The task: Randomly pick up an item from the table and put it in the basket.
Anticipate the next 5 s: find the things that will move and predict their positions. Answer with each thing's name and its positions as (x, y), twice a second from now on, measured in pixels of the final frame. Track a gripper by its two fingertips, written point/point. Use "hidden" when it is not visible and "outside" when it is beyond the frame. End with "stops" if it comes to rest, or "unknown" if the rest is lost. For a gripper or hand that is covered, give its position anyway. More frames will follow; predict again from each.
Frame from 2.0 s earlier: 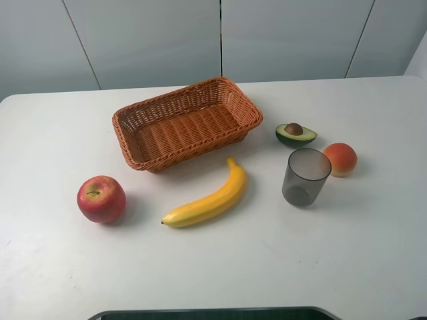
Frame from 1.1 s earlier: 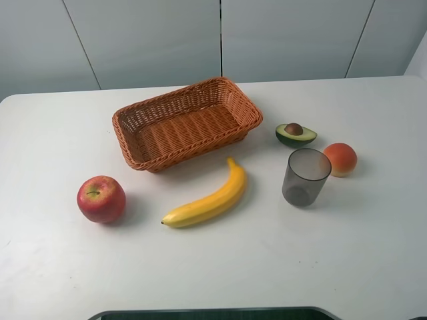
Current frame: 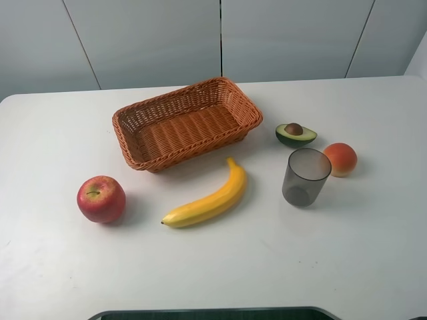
black robot gripper: outside outside outside outside (361, 106)/(415, 100) (309, 116)/(363, 110) (277, 146)/(313, 142) (266, 186)/(288, 171) (247, 224)/(260, 194) (227, 222)/(233, 188) (220, 226)/(221, 189)

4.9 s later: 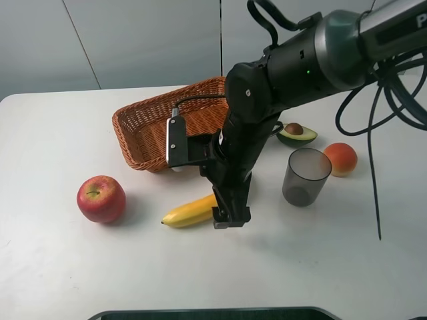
yellow banana: (211, 201) (211, 201) (214, 201) (220, 201) (221, 202) (224, 193) (228, 167) (226, 129) (208, 81) (193, 74) (193, 98)
black robot gripper: (220, 225)/(222, 189) (220, 227)/(219, 189) (223, 226)/(220, 192) (224, 220)/(221, 197) (224, 221)/(221, 197) (224, 212)/(225, 188) (224, 185)/(231, 162) (217, 145)/(229, 124) (196, 97)/(212, 76) (188, 94)/(196, 71) (194, 105)/(206, 83)

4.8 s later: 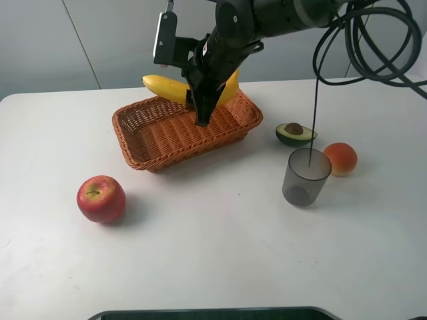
yellow banana: (193, 92) (192, 106) (191, 120) (189, 131) stops
black robot gripper: (190, 109)/(196, 86) (201, 100)/(220, 79) (211, 92)/(243, 73) (241, 82)/(287, 68) outside outside outside outside outside outside outside

